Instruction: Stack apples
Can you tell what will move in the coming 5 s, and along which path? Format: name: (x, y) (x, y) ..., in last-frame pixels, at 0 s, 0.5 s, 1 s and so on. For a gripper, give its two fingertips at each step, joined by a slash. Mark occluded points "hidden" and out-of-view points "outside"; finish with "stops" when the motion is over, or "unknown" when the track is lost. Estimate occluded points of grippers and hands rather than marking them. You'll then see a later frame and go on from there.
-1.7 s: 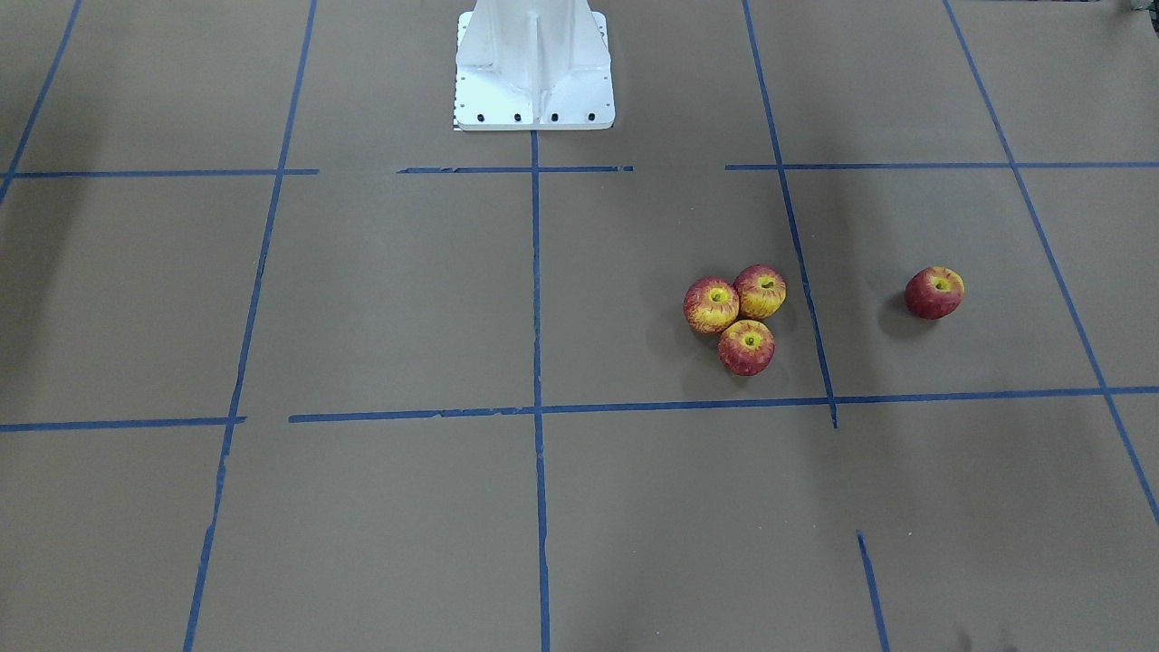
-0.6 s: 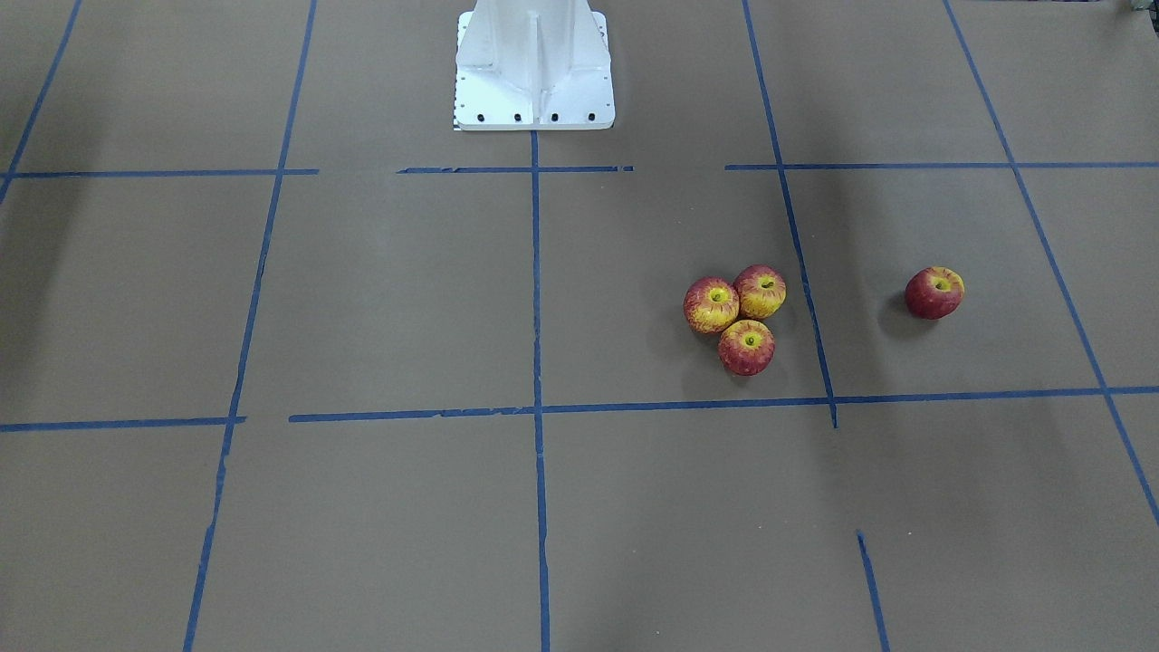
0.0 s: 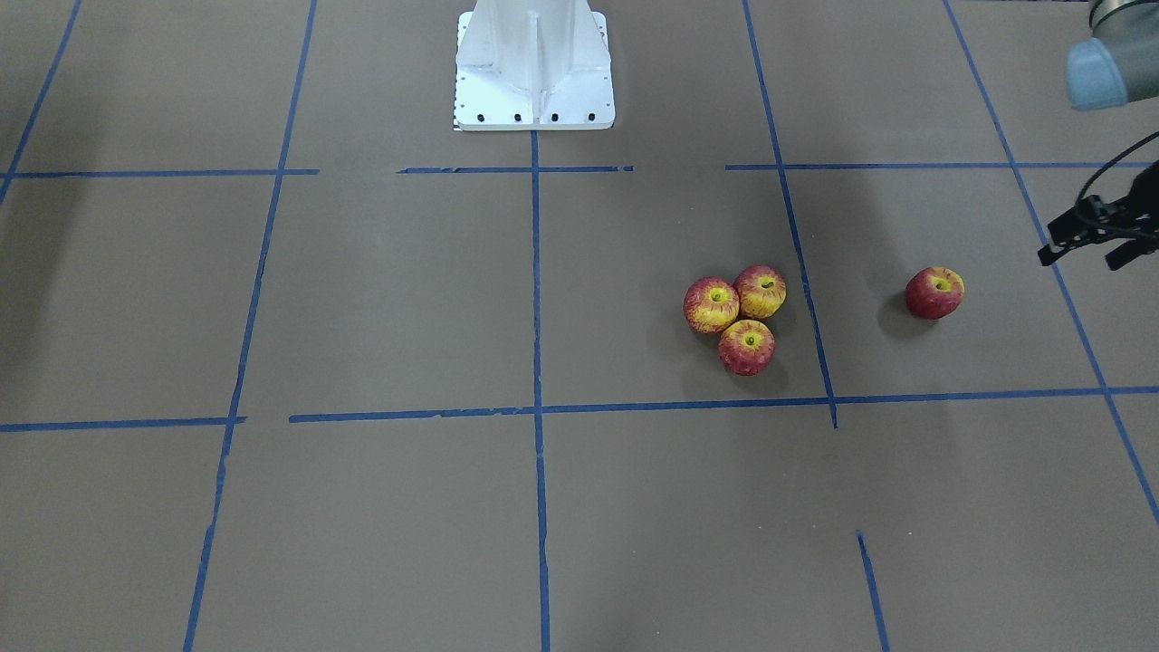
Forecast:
dark red apple: (935, 292) (935, 292) (935, 292) (935, 292) (931, 289) (920, 280) (906, 272) (853, 279) (800, 285) (760, 290) (758, 291)
robot's left gripper: (1106, 265)/(1044, 260) (1027, 281)/(964, 286) (984, 288)/(922, 294) (976, 291)/(915, 297) (968, 297)/(909, 302) (957, 300)/(911, 304) (921, 279)/(875, 281) (844, 287)/(798, 292) (795, 296)/(749, 301) (775, 294)/(730, 298) (770, 298)/(725, 302)

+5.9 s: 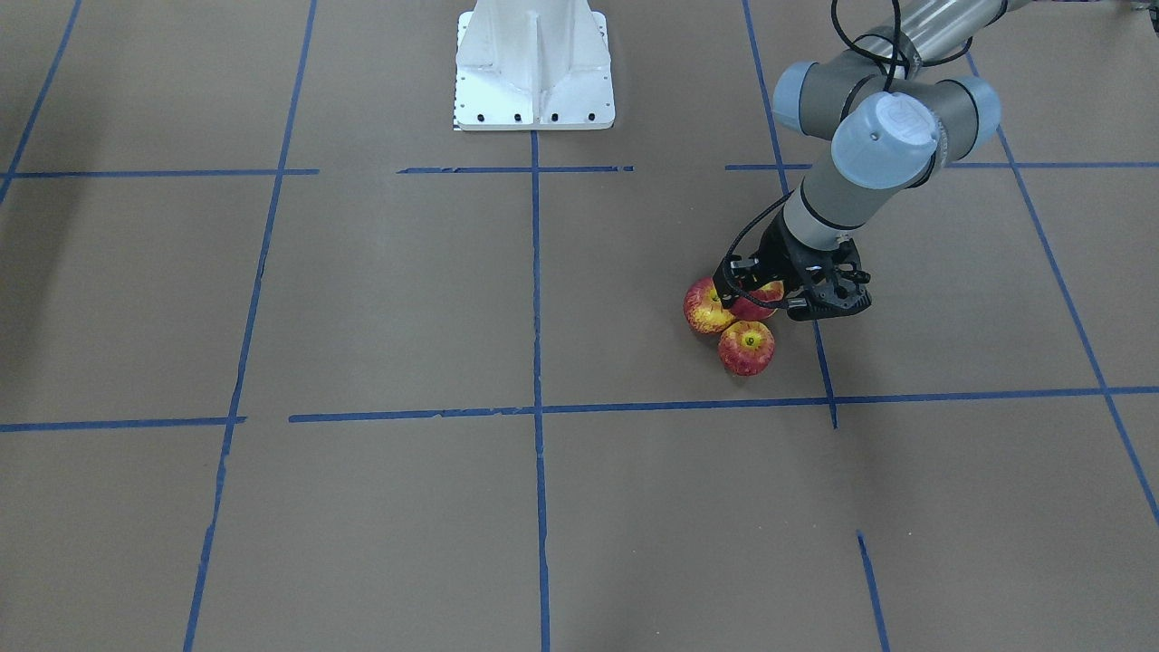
robot's left gripper: (771, 299)/(726, 304) (777, 301)/(727, 306) (806, 300)/(745, 306) (999, 273)/(927, 272) outside/(1151, 223) outside outside outside outside outside outside

